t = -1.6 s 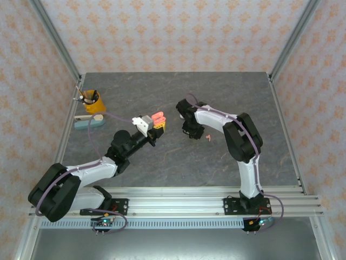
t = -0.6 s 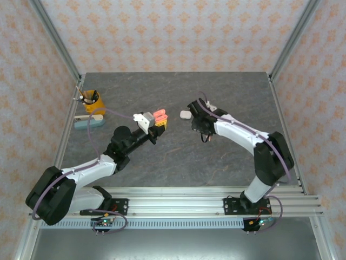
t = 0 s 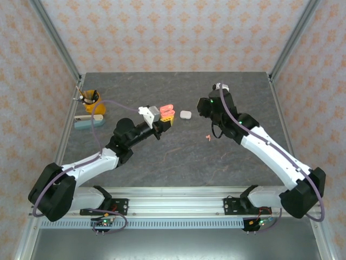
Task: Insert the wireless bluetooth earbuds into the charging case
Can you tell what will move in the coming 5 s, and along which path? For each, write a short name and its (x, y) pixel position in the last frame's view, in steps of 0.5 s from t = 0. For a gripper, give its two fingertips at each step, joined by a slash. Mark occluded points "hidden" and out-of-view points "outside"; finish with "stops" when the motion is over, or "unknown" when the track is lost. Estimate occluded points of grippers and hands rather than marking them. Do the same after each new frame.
pink charging case: (167, 111) (177, 104) (188, 96) (191, 91) (192, 90) (192, 90) (193, 91) (193, 91) (193, 90) (192, 88) (191, 86)
robot's left gripper: (170, 113)/(173, 116) (185, 108)/(187, 111) (193, 98)/(196, 101) (195, 92)/(198, 96) (197, 92)/(199, 96) (197, 92)/(199, 96) (197, 93)/(200, 96) (197, 93)/(200, 96) (197, 92)/(200, 95) (196, 89)/(199, 92) (194, 88)/(198, 90)
robot's right gripper: (202, 102)/(206, 103) (199, 91)/(203, 92) (195, 89)/(199, 89) (193, 90)/(196, 89) (191, 89)/(194, 89) (190, 89)/(194, 89) (191, 91)/(194, 91) (192, 93)/(195, 92) (193, 92)/(196, 92) (194, 90)/(196, 90) (194, 89)/(197, 89)

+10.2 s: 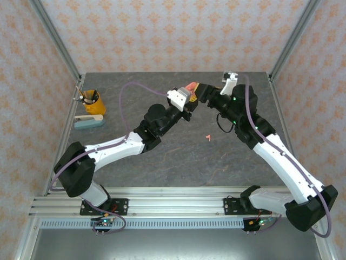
pink charging case: (192, 89) (174, 94) (164, 98) (163, 99) (163, 99) (163, 99) (163, 99) (165, 99) (174, 97) (182, 95) (190, 93)
pink earbud: hidden (173, 97) (163, 101) (162, 102) (162, 102) (162, 102) (162, 102) (164, 102) (172, 100) (180, 98) (188, 96)
robot's left gripper: (194, 91)/(198, 94) (176, 95)/(180, 98) (167, 99)/(171, 102) (166, 99)/(170, 102) (166, 99)/(170, 102) (166, 99)/(170, 102) (166, 99)/(170, 102) (167, 99)/(170, 102) (169, 100)/(173, 103) (179, 100)/(182, 103) (196, 94)/(199, 97)
robot's right gripper: (197, 85)/(207, 87) (213, 100)/(225, 106) (203, 128)/(215, 128) (204, 133)/(213, 132) (203, 137)/(211, 136) (204, 137)/(210, 136) (205, 137)/(209, 137) (207, 135)/(211, 135) (207, 114)/(211, 114) (211, 85)/(215, 86) (207, 81)/(211, 81)

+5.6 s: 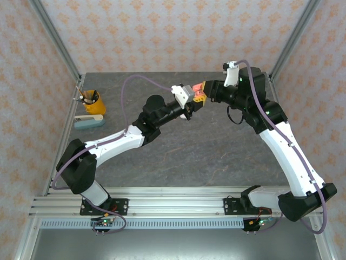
pink charging case: (199, 90) (199, 90) (200, 91) (201, 93) (202, 93) (202, 92) (201, 94) (198, 102) (196, 101) (196, 110) hidden
pink earbud: (197, 94) (197, 94) (198, 94) (199, 95) (199, 96) (199, 95) (198, 97) (196, 104) hidden hidden hidden
pink earbud: hidden hidden hidden (204, 95) hidden hidden (204, 96) (202, 103) hidden hidden hidden
robot's left gripper: (203, 92)/(205, 95) (203, 92)/(206, 96) (204, 93)/(207, 97) (204, 94)/(207, 98) (205, 94)/(208, 98) (205, 93)/(207, 97) (203, 96)/(206, 100) (201, 103)/(203, 107) (198, 101)/(201, 104) (198, 107)/(201, 109) (191, 137)/(194, 137)
robot's right gripper: (204, 84)/(208, 84) (206, 85)/(209, 84) (208, 83)/(212, 83) (206, 87)/(209, 86) (206, 92)/(209, 91) (203, 92)/(214, 90) (213, 73)/(228, 74) (198, 77)/(208, 79) (201, 94)/(207, 95) (221, 108)/(229, 111) (221, 115)/(230, 120)

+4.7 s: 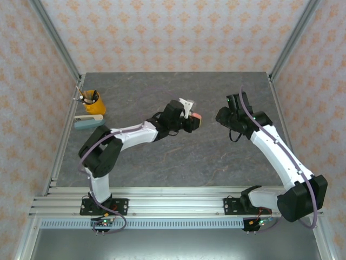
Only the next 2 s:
pink charging case: (196, 117) hidden (189, 136) stops
robot's left gripper: (197, 120)/(200, 121) (190, 137)/(193, 137) (163, 122)/(180, 121) (116, 112)/(136, 115) (104, 123)/(124, 123)
robot's right gripper: (221, 116)/(229, 120) (221, 114)/(232, 120) (230, 108)/(248, 119) (247, 116)/(266, 125) (239, 123)/(257, 129)

